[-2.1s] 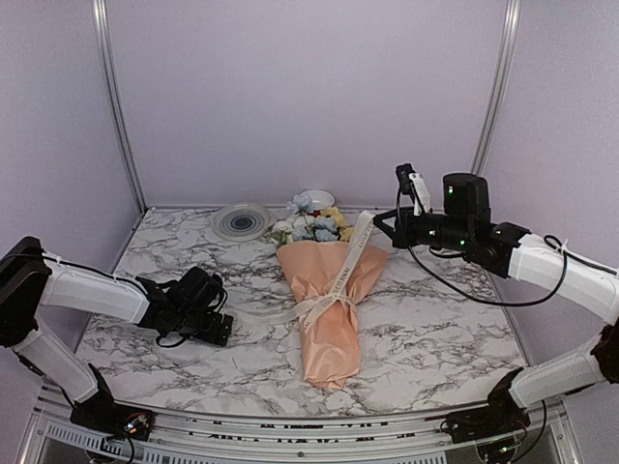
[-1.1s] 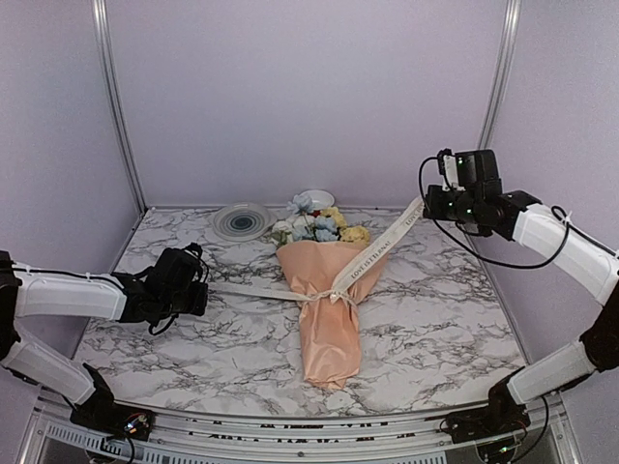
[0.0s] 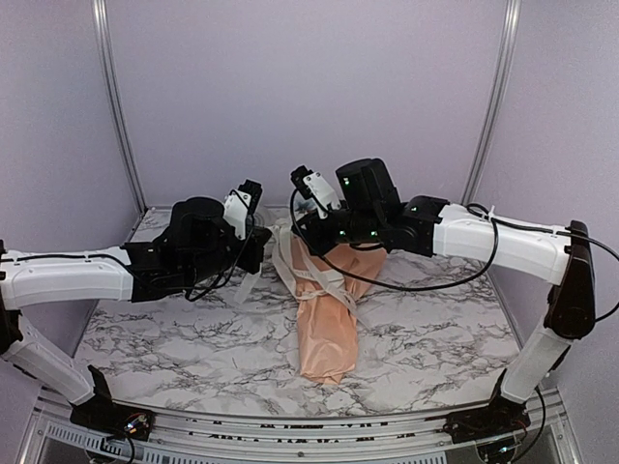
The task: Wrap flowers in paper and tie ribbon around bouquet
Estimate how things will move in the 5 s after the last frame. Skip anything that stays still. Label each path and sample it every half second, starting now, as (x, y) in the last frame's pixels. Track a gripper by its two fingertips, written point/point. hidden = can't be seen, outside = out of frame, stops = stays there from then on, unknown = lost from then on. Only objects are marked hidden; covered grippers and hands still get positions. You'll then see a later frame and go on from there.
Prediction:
peach paper-wrapped flower bouquet: (327, 282) (282, 273) (276, 272) (276, 272) (276, 272) (274, 273) (297, 278) (319, 282) (323, 281) (326, 282) (331, 283)
cream printed ribbon: (299, 275) (276, 293) (273, 296) (270, 294) (270, 294) (272, 294) (303, 296) (320, 298) (306, 299) (308, 300) (309, 304)
robot's left gripper: (269, 233)/(269, 233) (137, 301)/(137, 301) (160, 285)/(160, 285) (205, 283)/(205, 283) (218, 290)/(218, 290) (227, 291)/(227, 291) (273, 300)/(273, 300) (313, 286)/(313, 286) (252, 255)/(252, 255) (186, 249)/(186, 249) (161, 293)/(161, 293)
robot's right gripper: (296, 228)/(296, 228) (499, 297)/(499, 297) (411, 252)/(421, 255) (280, 325)/(298, 309) (275, 319)/(290, 308) (282, 309)/(282, 309) (349, 280)/(349, 280) (374, 269)/(374, 269) (363, 298)/(363, 298) (408, 284)/(408, 284) (445, 314)/(445, 314)

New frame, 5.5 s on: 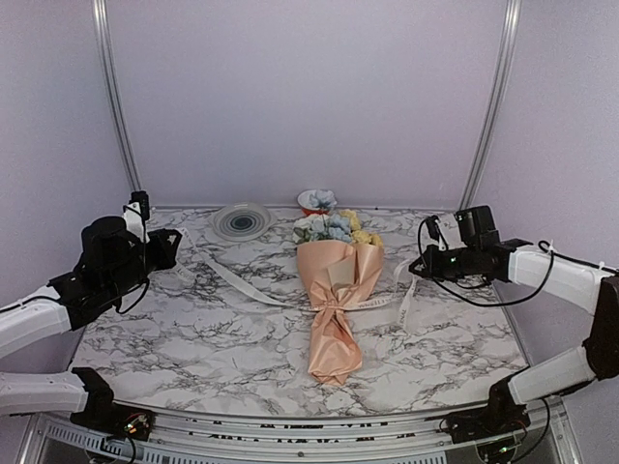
cream printed ribbon: (309, 308) (311, 296) (311, 287) (311, 279) (311, 272) (313, 286) (314, 300) (315, 314) stops
robot's left gripper: (179, 234)/(179, 234) (242, 207)/(242, 207) (268, 211)/(268, 211) (266, 208)/(266, 208) (253, 205)/(253, 205) (265, 356)/(276, 385) (283, 291)/(298, 317) (313, 284)/(319, 297) (312, 289)/(320, 312) (309, 283)/(312, 298) (315, 279)/(318, 292)
robot's right gripper: (409, 269)/(409, 269) (386, 268)/(405, 268) (311, 291)/(327, 267) (292, 285)/(296, 277) (308, 273)/(308, 273) (319, 258)/(319, 258) (309, 270)/(309, 270) (309, 272)/(309, 272) (314, 285)/(315, 284) (318, 284)/(318, 284) (312, 268)/(312, 267)

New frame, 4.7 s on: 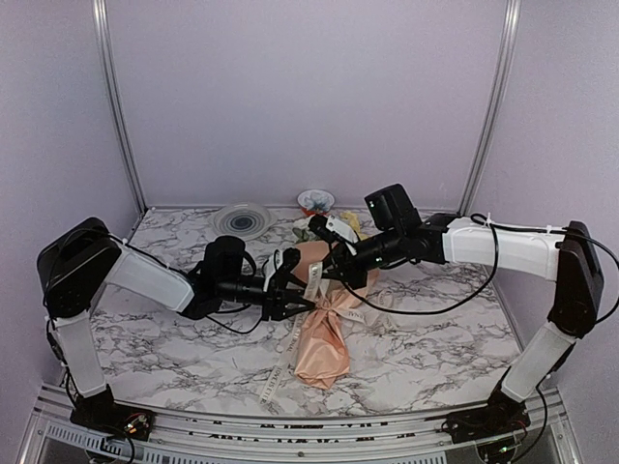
cream printed ribbon: (315, 315) (315, 313) (315, 315) (315, 318) (315, 319) (315, 319) (315, 319) (315, 318) (312, 312) (290, 288) (285, 292)
robot's left gripper: (311, 291)/(313, 305) (318, 281)/(322, 294) (326, 286)/(326, 286) (325, 297)/(325, 297) (323, 300)/(323, 300) (323, 301)/(323, 301) (321, 302)/(321, 302) (320, 305)/(320, 305) (321, 306)/(321, 306) (324, 312)/(324, 312) (325, 315)/(325, 315)
robot's right gripper: (315, 274)/(315, 274) (308, 268)/(308, 268) (308, 270)/(309, 266) (383, 250)/(402, 246) (394, 322)/(412, 320) (389, 334)/(400, 330) (385, 323)/(394, 319) (386, 327)/(386, 327) (366, 273)/(366, 273) (254, 190)/(254, 190) (175, 259)/(195, 254)

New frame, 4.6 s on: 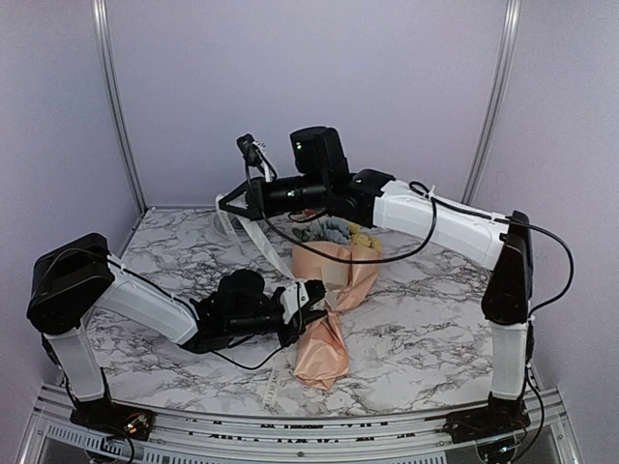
cream printed ribbon: (284, 282) (285, 295) (286, 308) (286, 321) (286, 329) stops
robot's left gripper: (325, 314)/(325, 314) (325, 316)/(325, 316) (325, 316)/(325, 316) (325, 316)/(325, 316) (326, 319)/(326, 319) (326, 319)/(326, 319) (326, 321)/(326, 321) (320, 309)/(327, 325) (239, 283)/(260, 294) (227, 316)/(234, 318) (235, 307)/(235, 307)
robot's right gripper: (220, 207)/(220, 207) (176, 257)/(201, 249) (212, 222)/(244, 214) (221, 280)/(247, 270) (241, 260)/(265, 251) (331, 243)/(339, 227) (319, 311)/(321, 296) (309, 309)/(309, 309) (311, 300)/(311, 300) stops

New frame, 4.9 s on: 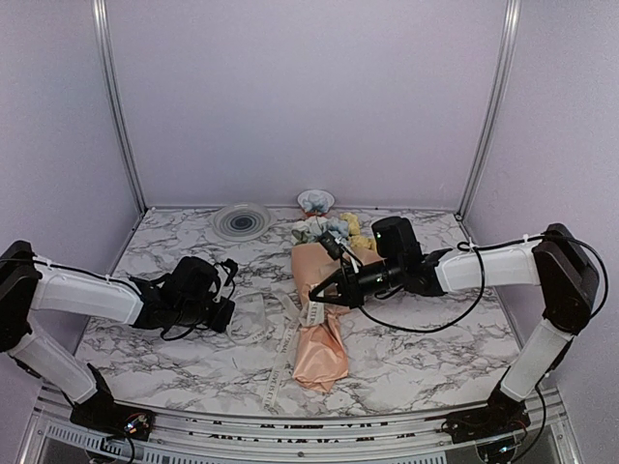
cream printed ribbon: (288, 330) (294, 341) (307, 347) (319, 348) (318, 345) (318, 343) (317, 339) stops
robot's left gripper: (233, 310)/(233, 310) (278, 327)/(278, 327) (383, 300)/(383, 300) (371, 321)/(373, 352) (305, 280)/(314, 299) (299, 285)/(313, 304) (308, 291)/(308, 291) (308, 291)/(308, 291) (305, 293)/(305, 293) (297, 293)/(297, 293) (290, 292)/(290, 292)
robot's right gripper: (310, 297)/(310, 297) (308, 287)/(308, 287) (312, 282)/(312, 282) (316, 282)/(316, 282) (313, 282)/(313, 282) (298, 286)/(298, 286) (301, 281)/(305, 278) (318, 289)/(323, 284) (321, 302)/(326, 296) (324, 305)/(324, 305) (320, 302)/(320, 302)

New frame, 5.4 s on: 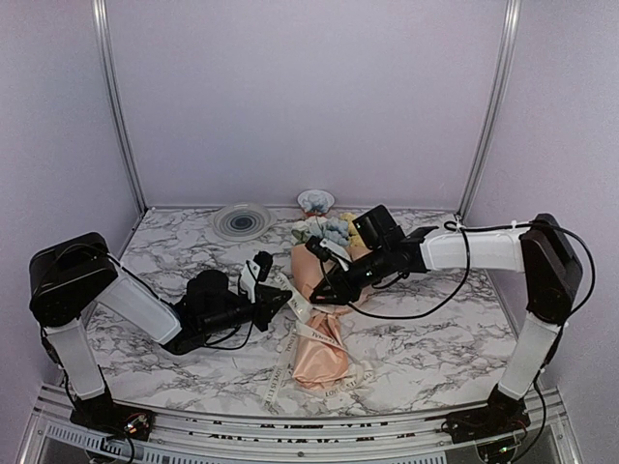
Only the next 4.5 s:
peach paper-wrapped flower bouquet: (330, 288) (330, 289) (330, 290) (330, 297) stops
cream printed ribbon: (314, 337) (314, 337) (313, 336) (317, 344) (319, 346) (319, 347) (320, 348) (323, 349) (325, 347) (327, 345)
robot's left gripper: (290, 294)/(290, 294) (289, 293)/(289, 293) (285, 290)/(285, 290) (263, 291)/(280, 298) (298, 316)/(304, 337) (306, 329)/(307, 348) (311, 320)/(311, 320) (314, 313)/(314, 313) (316, 313)/(316, 313) (319, 316)/(319, 316)
robot's right gripper: (311, 301)/(315, 294) (312, 312)/(315, 306) (319, 308)/(319, 308) (320, 309)/(320, 309) (319, 308)/(319, 308) (318, 308)/(318, 308) (319, 307)/(319, 307) (319, 313)/(321, 311) (326, 303)/(335, 296) (333, 294)/(337, 292)

